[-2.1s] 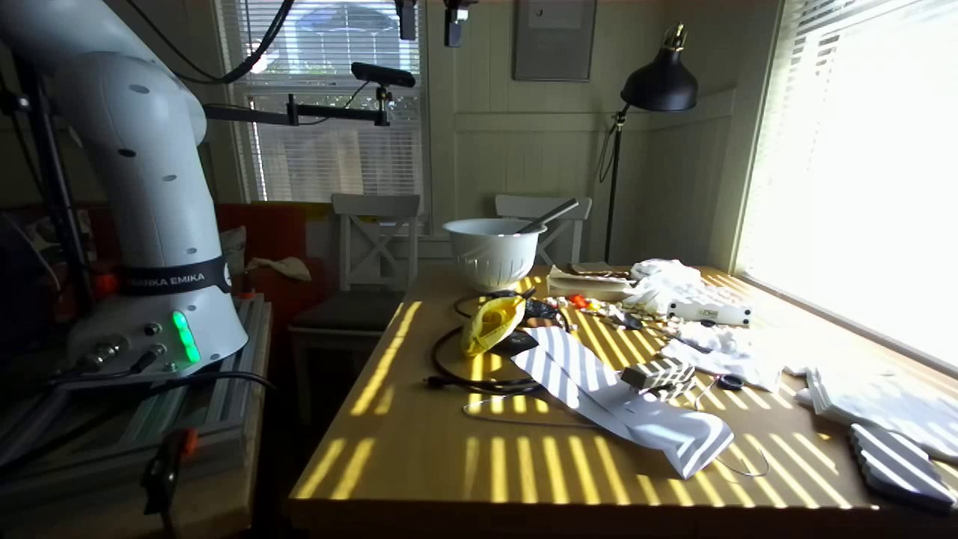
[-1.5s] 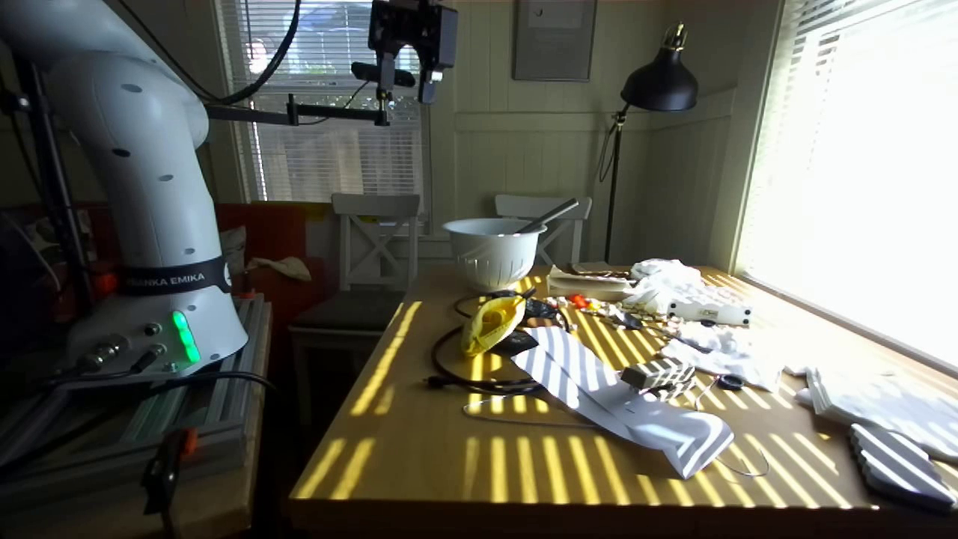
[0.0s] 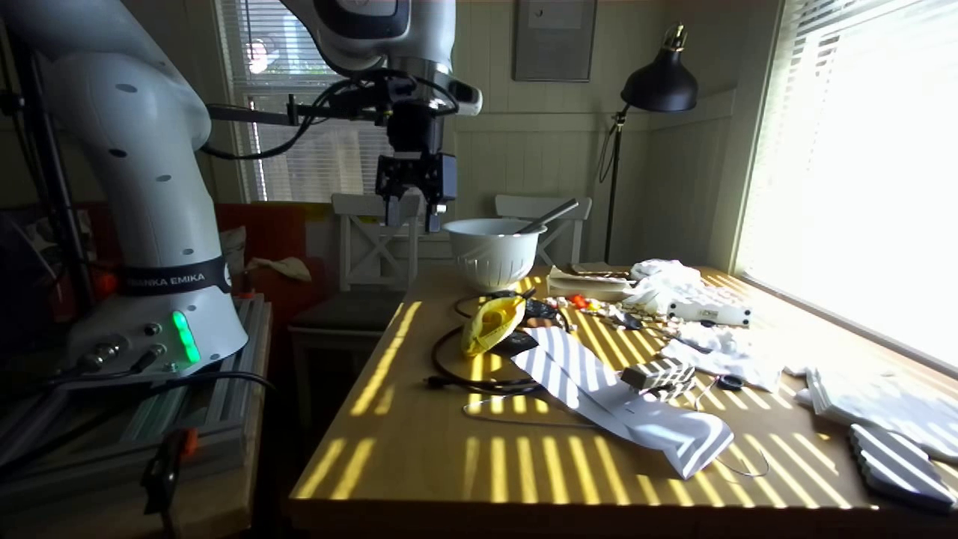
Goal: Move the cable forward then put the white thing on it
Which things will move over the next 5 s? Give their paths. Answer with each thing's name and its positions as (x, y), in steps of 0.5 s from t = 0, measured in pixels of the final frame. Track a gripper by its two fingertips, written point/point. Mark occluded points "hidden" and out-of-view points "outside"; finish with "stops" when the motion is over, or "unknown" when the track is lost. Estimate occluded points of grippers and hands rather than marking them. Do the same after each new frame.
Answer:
gripper: (429, 231)/(393, 226) (428, 299)/(396, 291) (411, 327)/(379, 315) (447, 323)/(401, 315) (442, 338)/(396, 332) (430, 348)/(392, 343) (430, 351)/(396, 346) (441, 352)/(406, 346) (461, 347)/(411, 339) (458, 362)/(428, 356) (442, 357)/(436, 356)

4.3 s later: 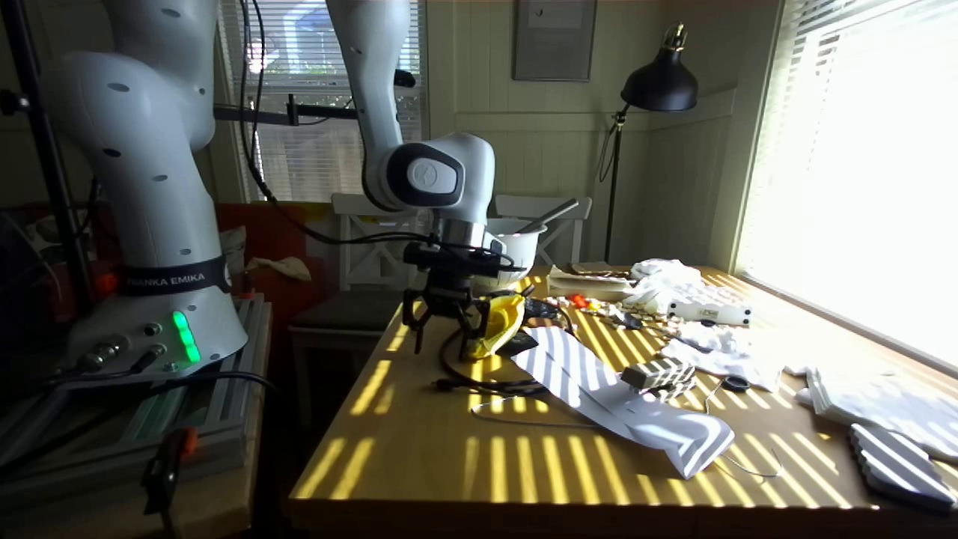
black cable: (503, 349) (503, 349) (499, 347) (509, 336) (546, 305) (580, 286) (617, 270) (663, 240) (709, 211) (761, 183) (733, 305)
yellow and black glove: (500, 328) (501, 328) (501, 325) (505, 325) (517, 330) (525, 332) (524, 332) (520, 331) stops
long white paper strips: (620, 401) (620, 401) (618, 404) (626, 411) (653, 427) (668, 438) (669, 444) (670, 449) stops
gripper: (459, 357)/(419, 351) (448, 360)/(430, 356) (434, 354)/(430, 353) (441, 311)/(436, 311) (491, 248)/(486, 249) (537, 193)/(532, 195) (560, 188)/(555, 190) (588, 159)/(583, 163) (673, 49)/(668, 55) outside (767, 74)/(757, 89)

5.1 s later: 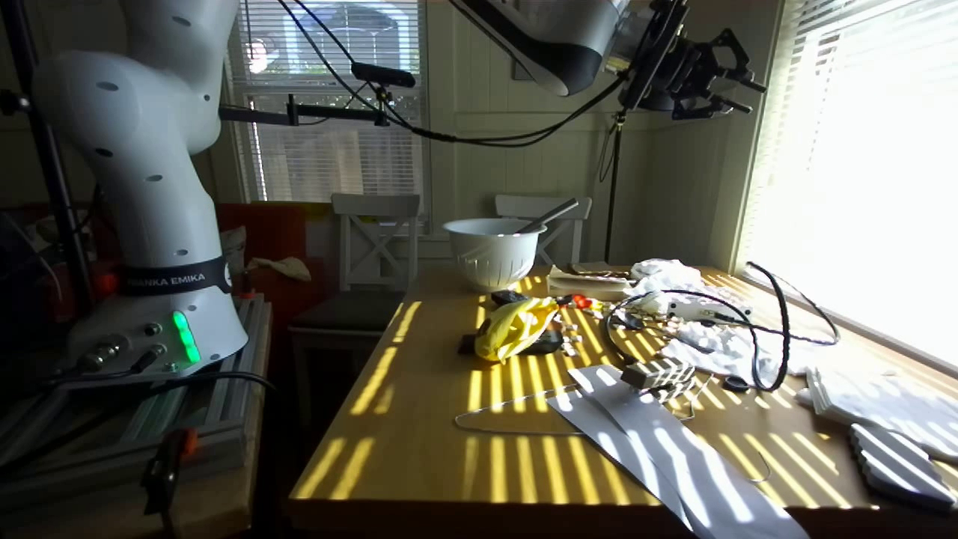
white rose-patterned napkin holder: (708, 308) (708, 308) (708, 308) (708, 308) (708, 308) (708, 308) (708, 308) (708, 308) (718, 308) (726, 303) (719, 284)
gripper: (765, 87)/(752, 105) (737, 117)/(698, 156) (721, 126)/(676, 167) (676, 188)/(635, 218) (657, 228)/(620, 254) (660, 236)/(623, 259) (670, 248)/(637, 269) (684, 266)/(654, 289) (701, 273)/(674, 297) (701, 279)/(689, 291) (695, 273)/(692, 276)

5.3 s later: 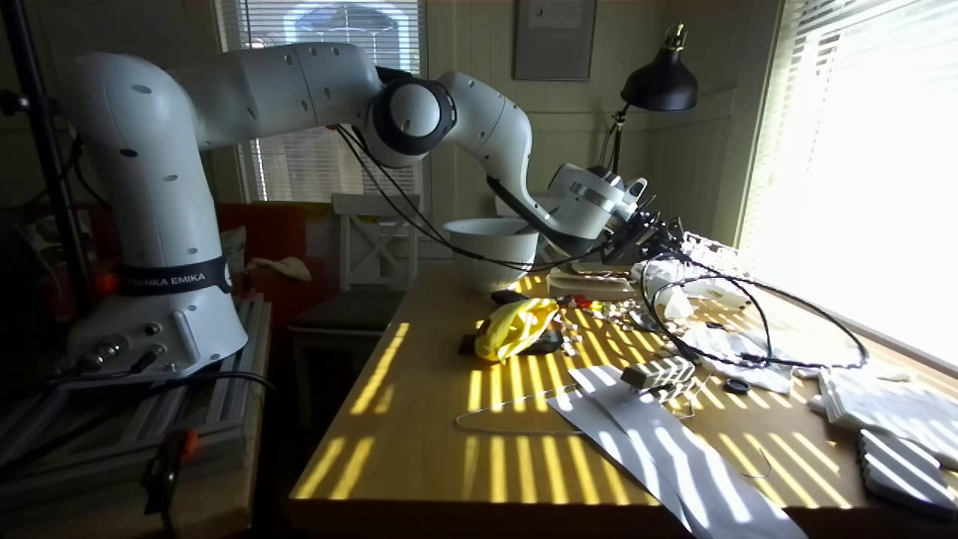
black cable: (732, 314) (738, 307) (727, 317) (720, 324) stops
white rose-patterned napkin holder: (714, 271) (713, 255) (690, 264) (672, 276) (659, 284) stops
gripper: (691, 255)/(688, 258) (698, 240)/(693, 242) (666, 262)/(662, 263) (643, 279)/(635, 282) (657, 265)/(628, 275) (649, 250)/(614, 266) (638, 251)/(605, 269) (654, 249)/(625, 272) (657, 258)/(629, 282) (665, 251)/(638, 277) (666, 267)/(649, 284)

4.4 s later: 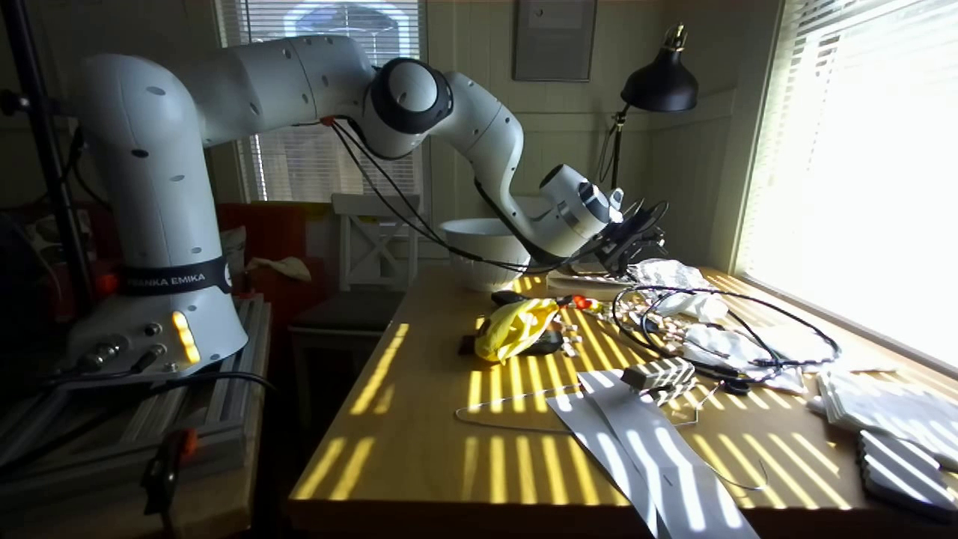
white rose-patterned napkin holder: (659, 284) (663, 286) (680, 284) (712, 262) (721, 236) (728, 210) (744, 146) (765, 137) (756, 155) (734, 175) (712, 195)
gripper: (663, 252)/(635, 278) (666, 264)/(646, 284) (674, 258)/(668, 265) (702, 238)/(701, 239) (717, 242)/(716, 242) (728, 203)/(727, 204) (736, 135)/(734, 135) (779, 116)/(778, 116) (769, 140)/(768, 140) (765, 166)/(765, 166) (710, 177)/(709, 177)

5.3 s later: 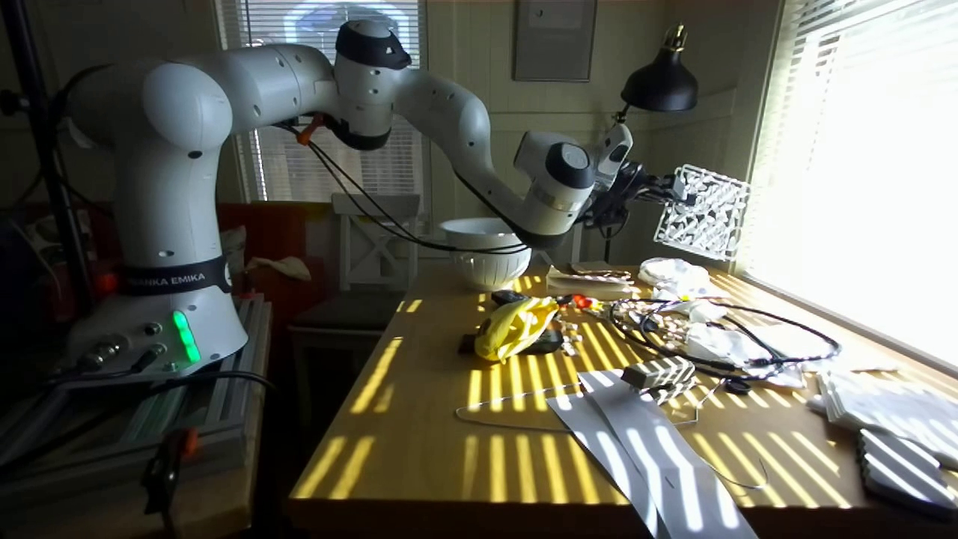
white rose-patterned napkin holder: (704, 214) (718, 237) (728, 268) (768, 277) (772, 295) (780, 270) (757, 268) (728, 299) (725, 304) stops
gripper: (693, 201)/(692, 201) (697, 223)/(696, 223) (702, 250)/(702, 250) (730, 250)/(730, 250) (729, 265)/(729, 265) (731, 250)/(731, 250) (713, 247)/(713, 247) (696, 281)/(697, 281) (698, 280)/(698, 280) (699, 259)/(699, 257) (704, 175)/(698, 180)

